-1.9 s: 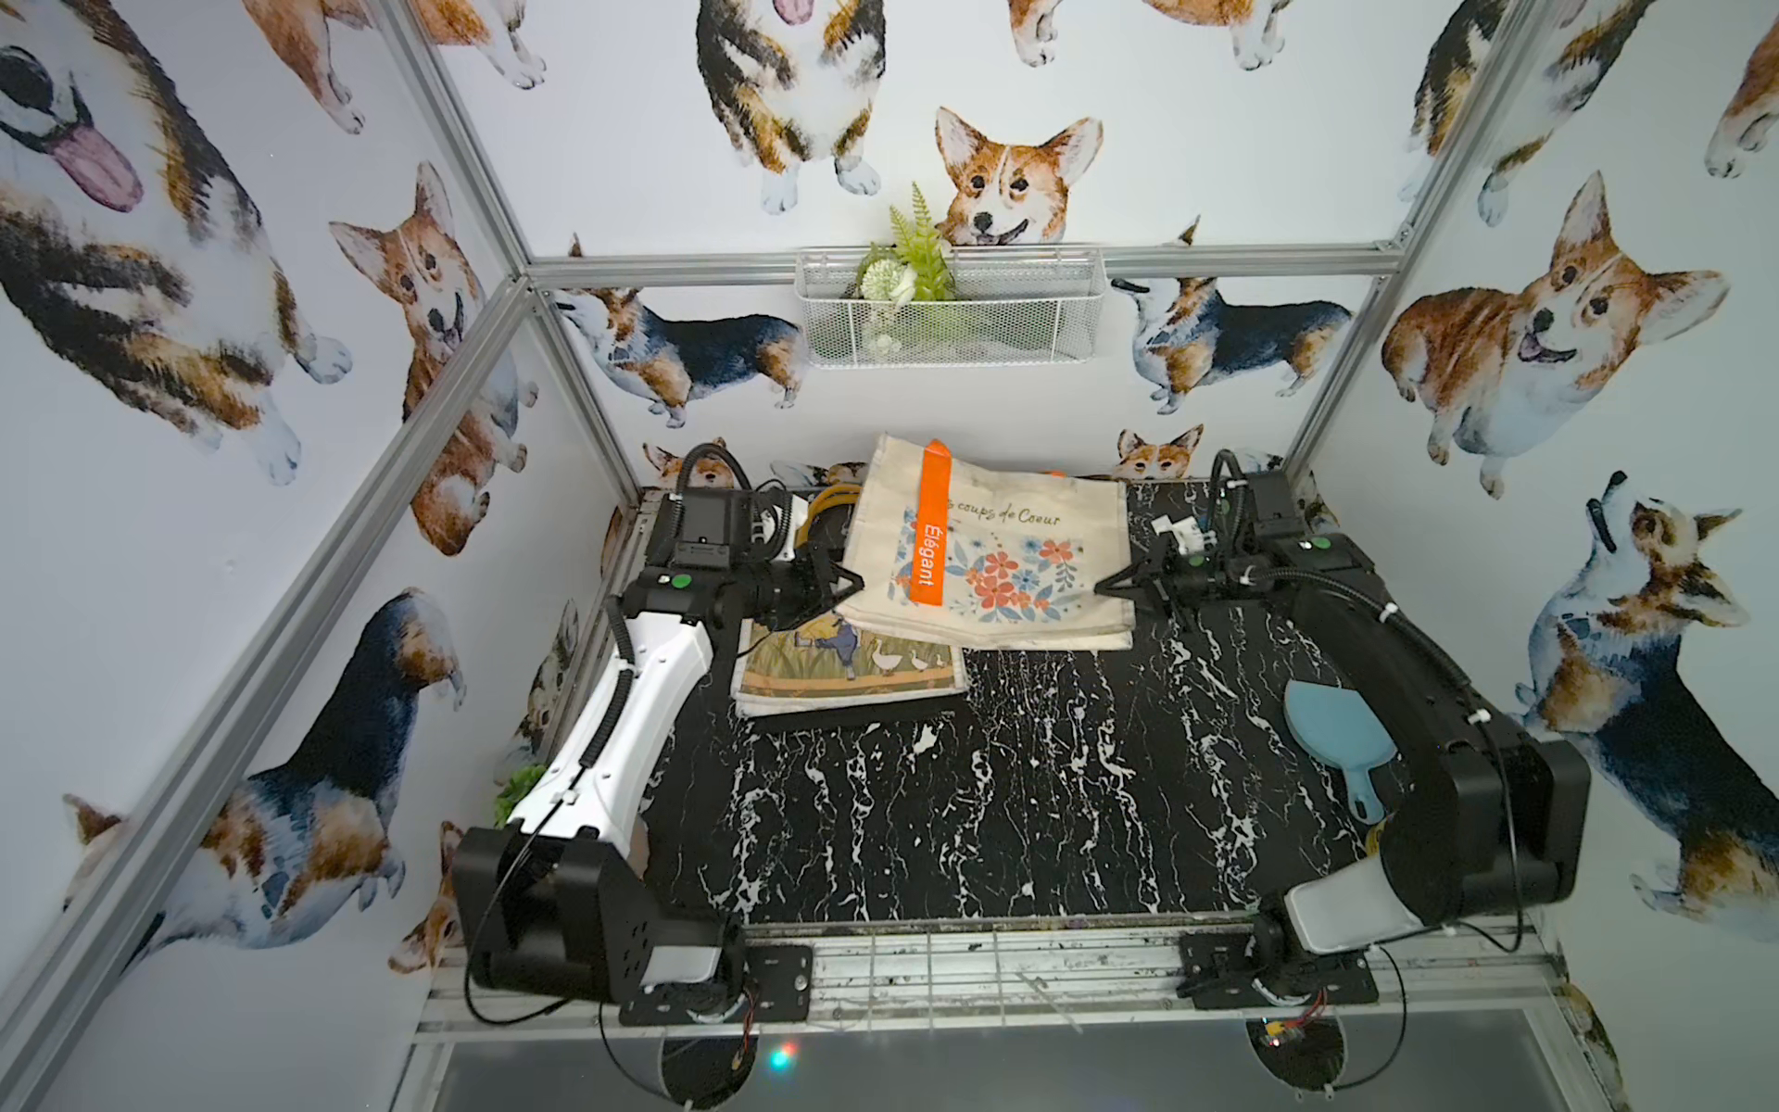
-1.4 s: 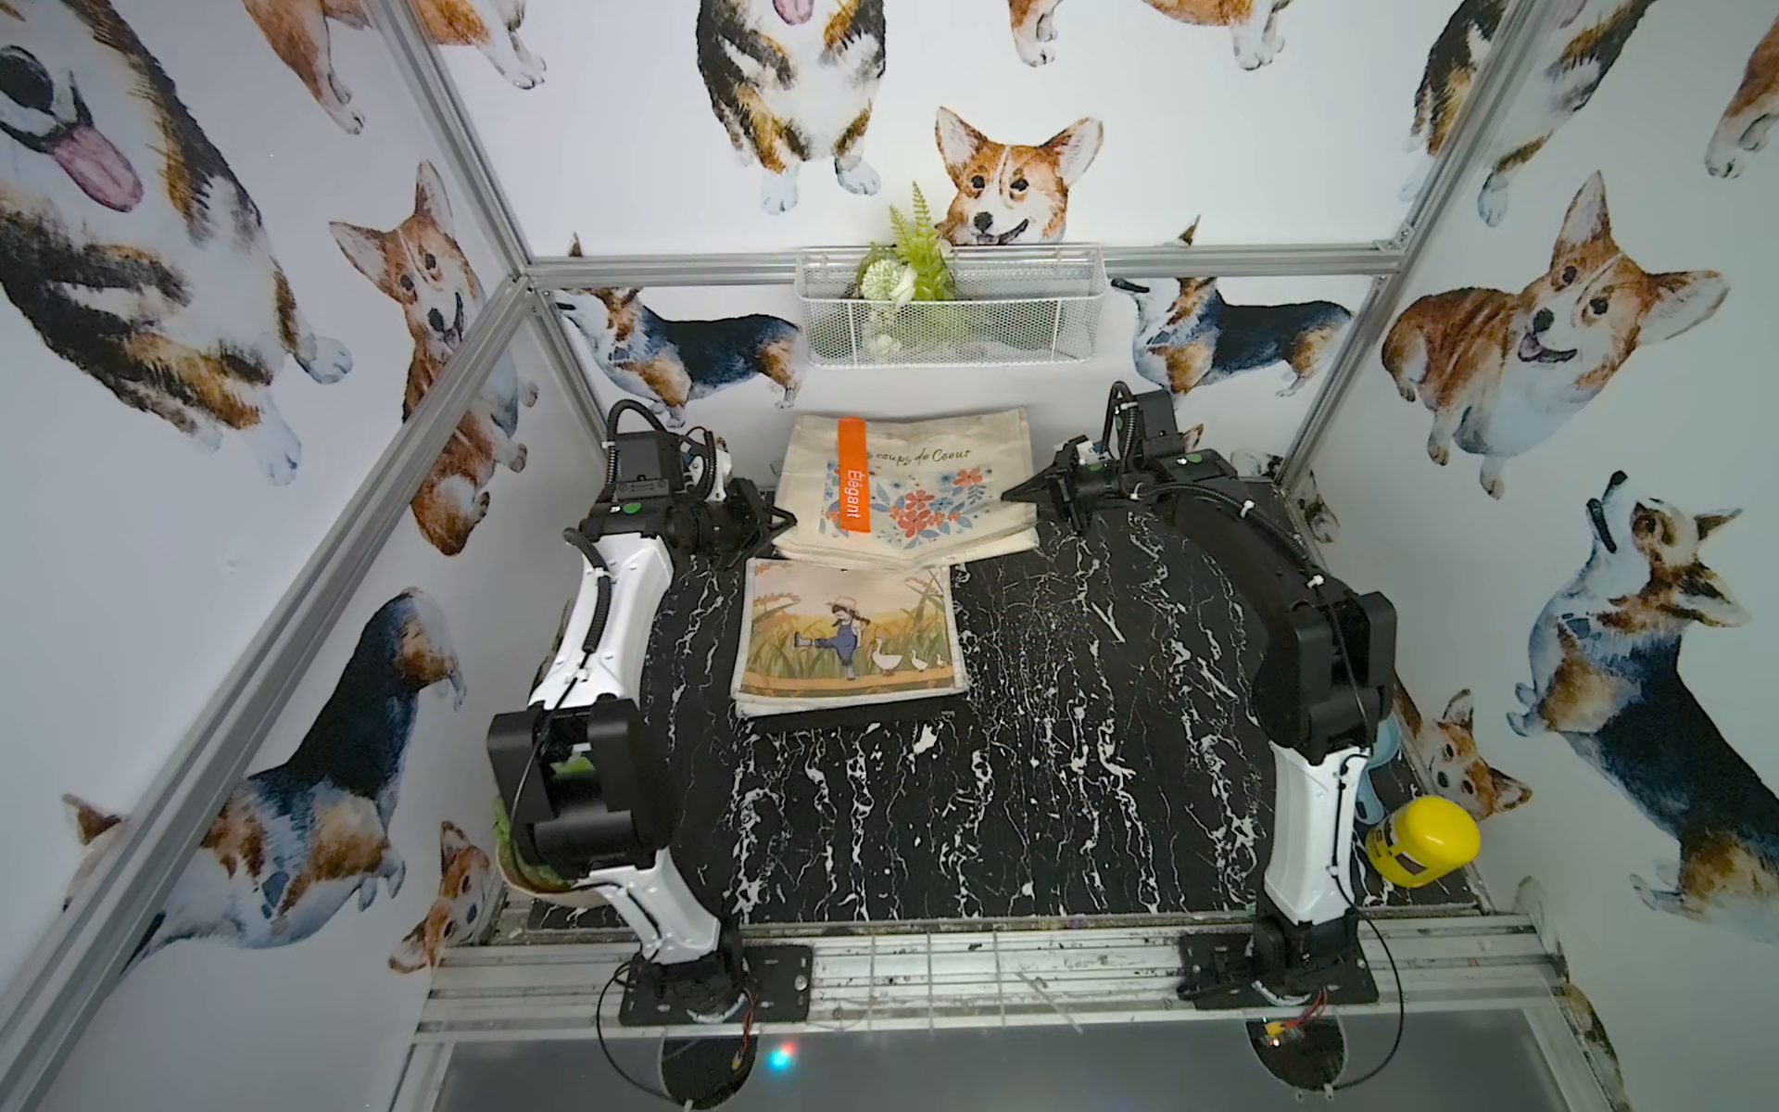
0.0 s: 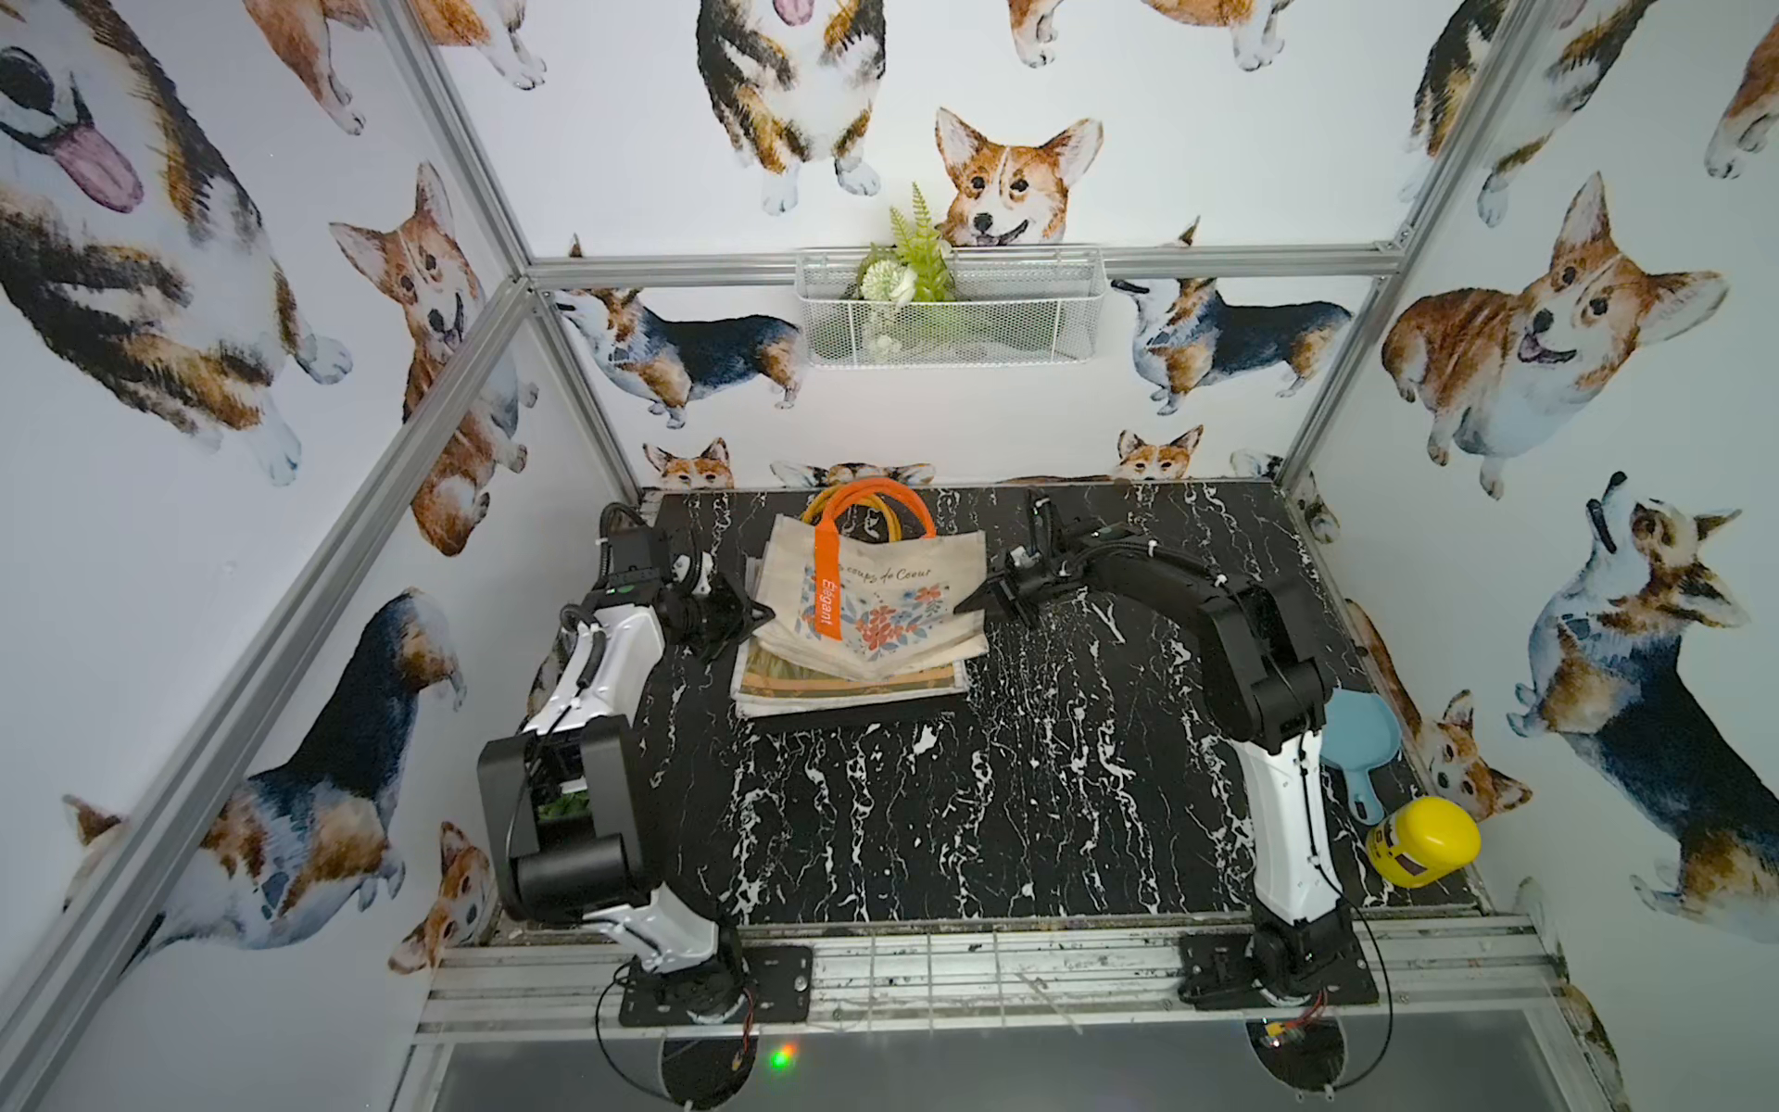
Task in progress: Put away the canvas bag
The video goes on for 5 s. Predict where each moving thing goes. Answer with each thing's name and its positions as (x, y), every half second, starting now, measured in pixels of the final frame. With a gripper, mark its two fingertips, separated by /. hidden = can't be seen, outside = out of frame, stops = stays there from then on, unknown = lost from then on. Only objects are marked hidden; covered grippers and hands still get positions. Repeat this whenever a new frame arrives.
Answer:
robot's left gripper: (770, 612)/(772, 609) (774, 645)/(776, 642) (755, 615)/(757, 612) (748, 631)/(750, 628) (719, 630)/(731, 615) (758, 596)/(758, 596) (831, 626)/(831, 626) (818, 668)/(818, 668) (806, 651)/(806, 650) (844, 551)/(844, 551) (806, 594)/(806, 594)
robot's right gripper: (958, 609)/(959, 611) (962, 648)/(963, 650) (940, 593)/(942, 595) (929, 612)/(931, 614) (973, 623)/(988, 638) (930, 594)/(935, 598) (867, 623)/(867, 623) (914, 657)/(914, 657) (944, 624)/(944, 625) (883, 580)/(883, 580) (936, 605)/(936, 605)

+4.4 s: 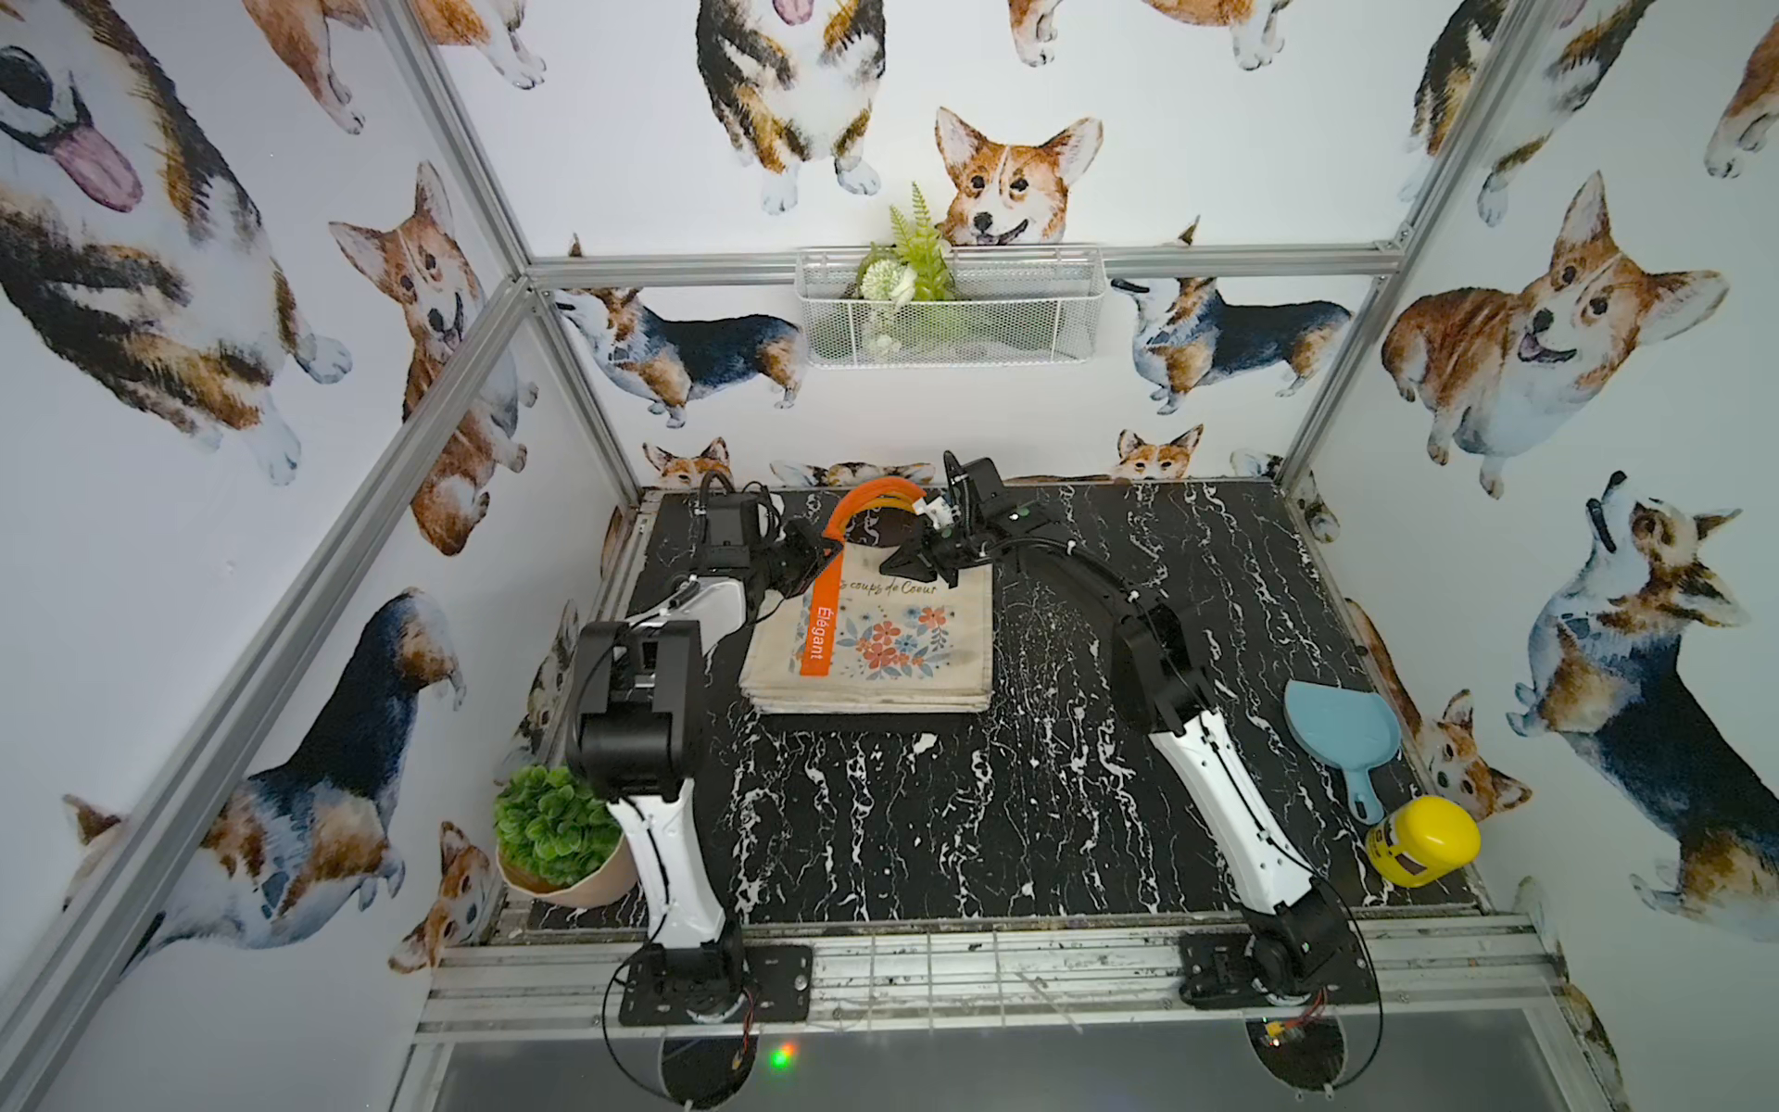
floral canvas bag with orange handles: (873, 612) (876, 612) (877, 613) (878, 612) (948, 633) (994, 654) (1006, 662) (1006, 662) (1000, 661) stops
farm-print canvas bag with yellow handles: (876, 625) (876, 625) (876, 625) (876, 625) (947, 645) (994, 665) (1006, 673) (1006, 673) (1001, 672) stops
robot's left gripper: (839, 543)/(839, 543) (811, 592)/(811, 592) (778, 576)/(780, 573) (755, 646)/(782, 631) (800, 653)/(820, 639) (883, 703)/(906, 691) (852, 632)/(877, 619) (866, 641)/(889, 626) (868, 661)/(890, 646) (869, 656)/(890, 641) (880, 652)/(880, 651)
robot's right gripper: (885, 567)/(885, 567) (928, 607)/(928, 607) (965, 587)/(967, 591) (974, 647)/(1012, 671) (976, 653)/(1011, 676) (1072, 700)/(1119, 721) (1124, 628)/(1170, 656) (1095, 631)/(1136, 657) (1080, 645)/(1120, 670) (1064, 636)/(1102, 660) (1065, 645)/(1102, 668)

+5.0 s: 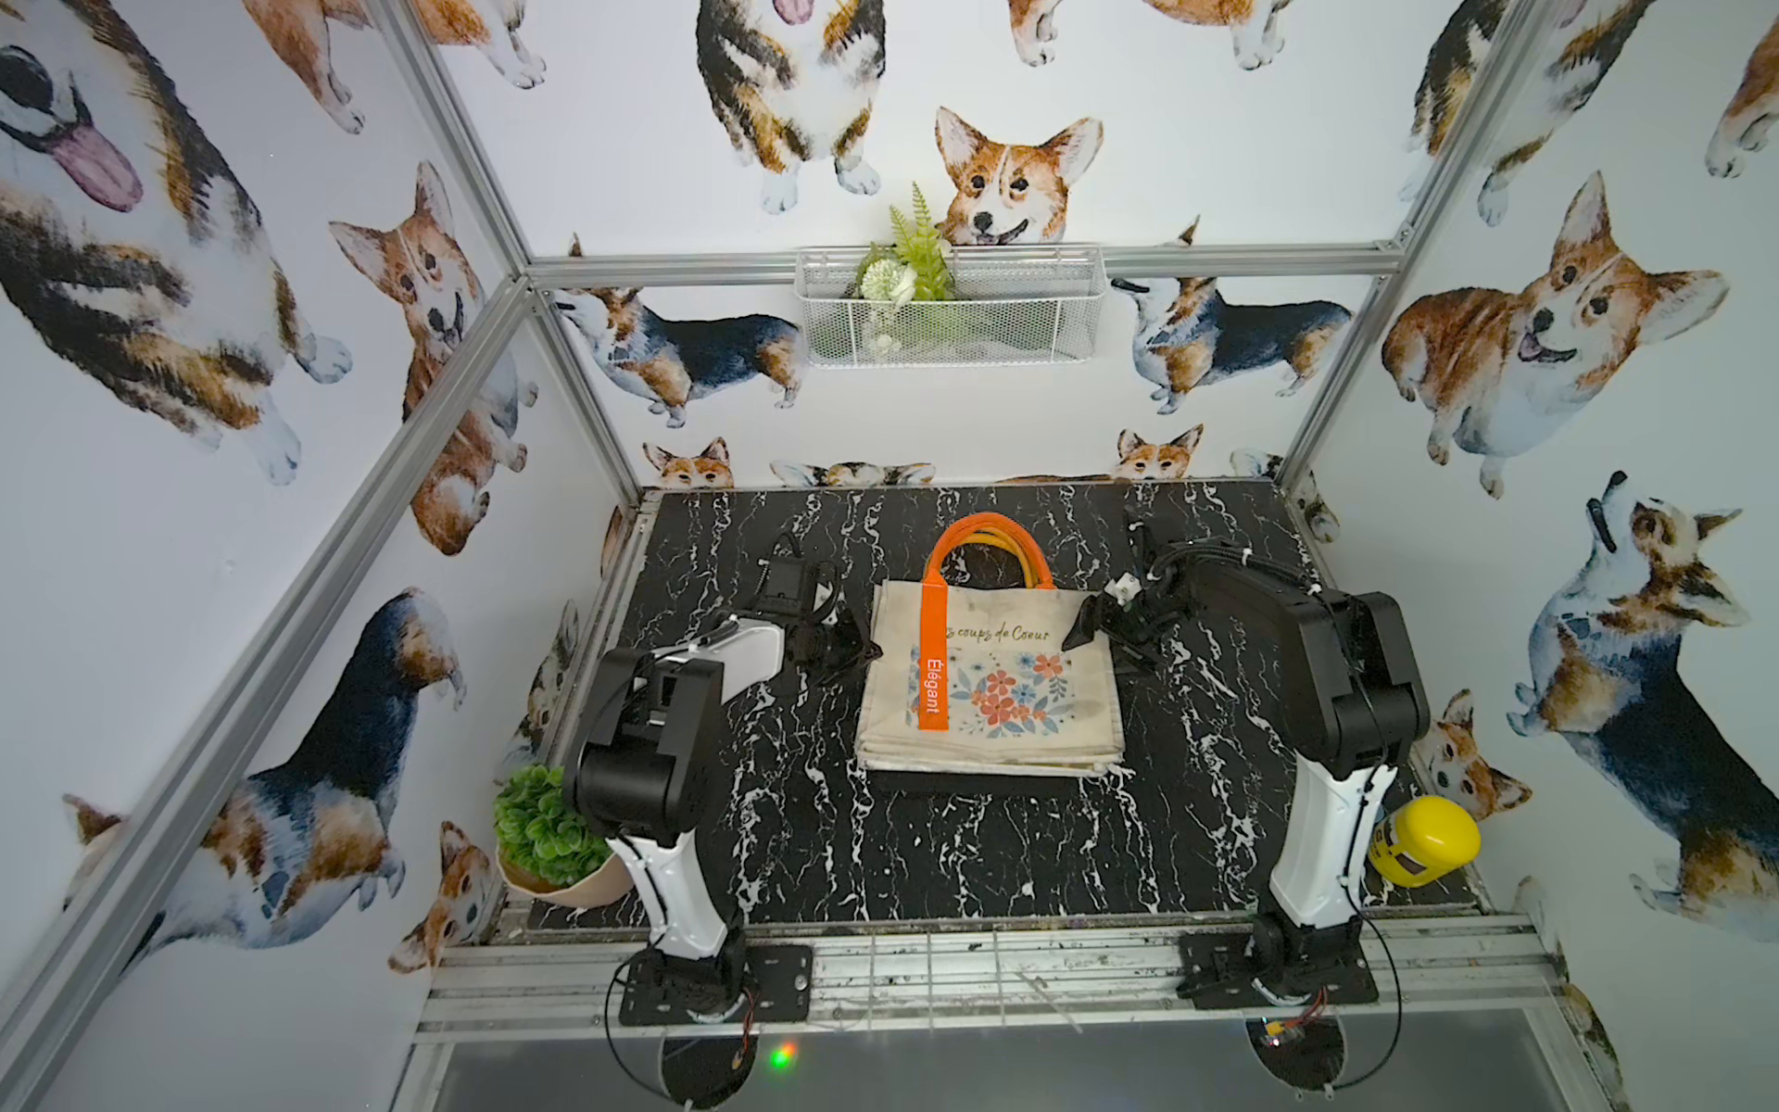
robot's left gripper: (880, 652)/(880, 651) (880, 633)/(882, 632) (868, 627)/(874, 623) (869, 637)/(874, 633) (867, 631)/(879, 622) (873, 625)/(874, 624) (868, 613)/(870, 612) (865, 621)/(866, 620) (865, 629)/(866, 628) (804, 646)/(823, 632) (897, 639)/(898, 638)
robot's right gripper: (1065, 645)/(1102, 668) (1078, 640)/(1092, 649) (1074, 634)/(1082, 640) (1072, 635)/(1079, 640) (1071, 634)/(1078, 639) (1070, 631)/(1077, 636) (1060, 623)/(1067, 629) (1056, 632)/(1063, 637) (1058, 639)/(1065, 645) (1092, 624)/(1128, 641) (974, 626)/(1026, 644)

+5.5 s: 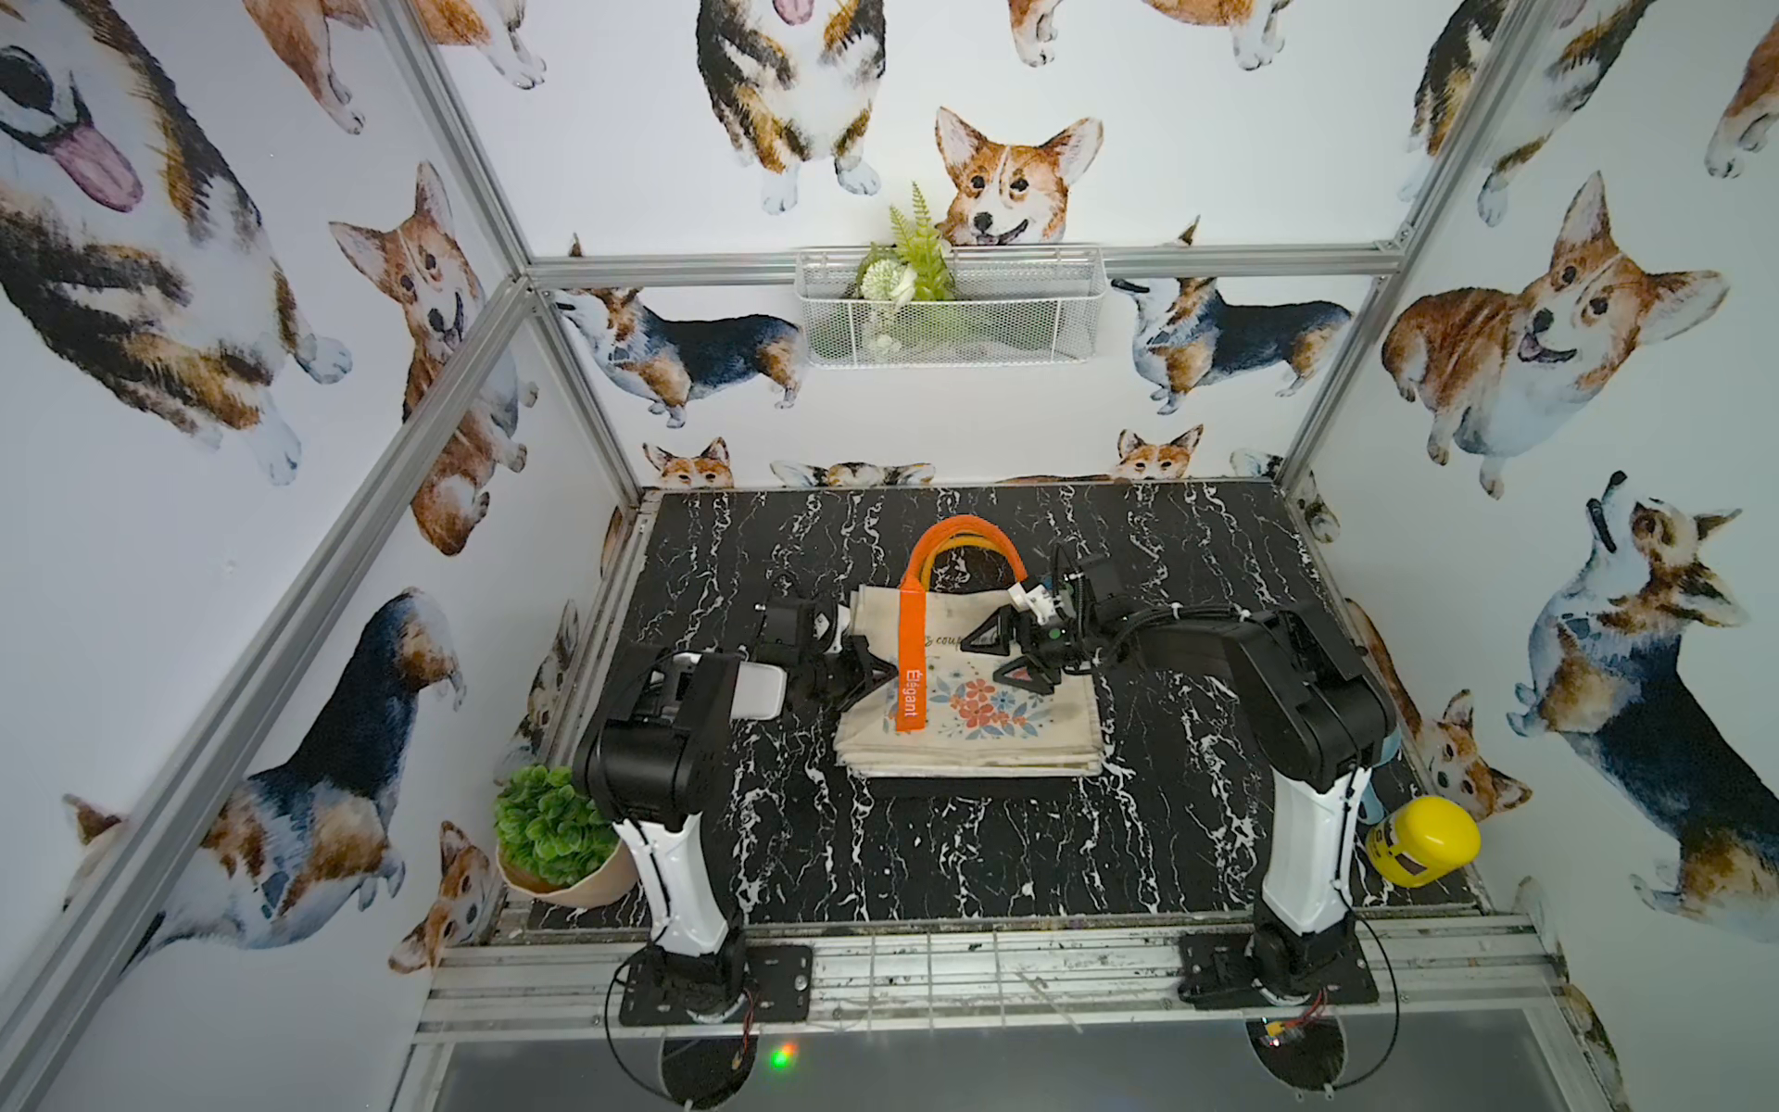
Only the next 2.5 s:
robot's left gripper: (893, 673)/(893, 673) (834, 597)/(877, 575) (711, 653)/(782, 643) (697, 678)/(765, 667) (729, 636)/(794, 636) (729, 637)/(794, 637)
robot's right gripper: (970, 647)/(1000, 676) (1071, 523)/(1100, 553) (1184, 651)/(1254, 652) (1183, 663)/(1249, 667) (1185, 638)/(1250, 643) (1185, 638)/(1251, 643)

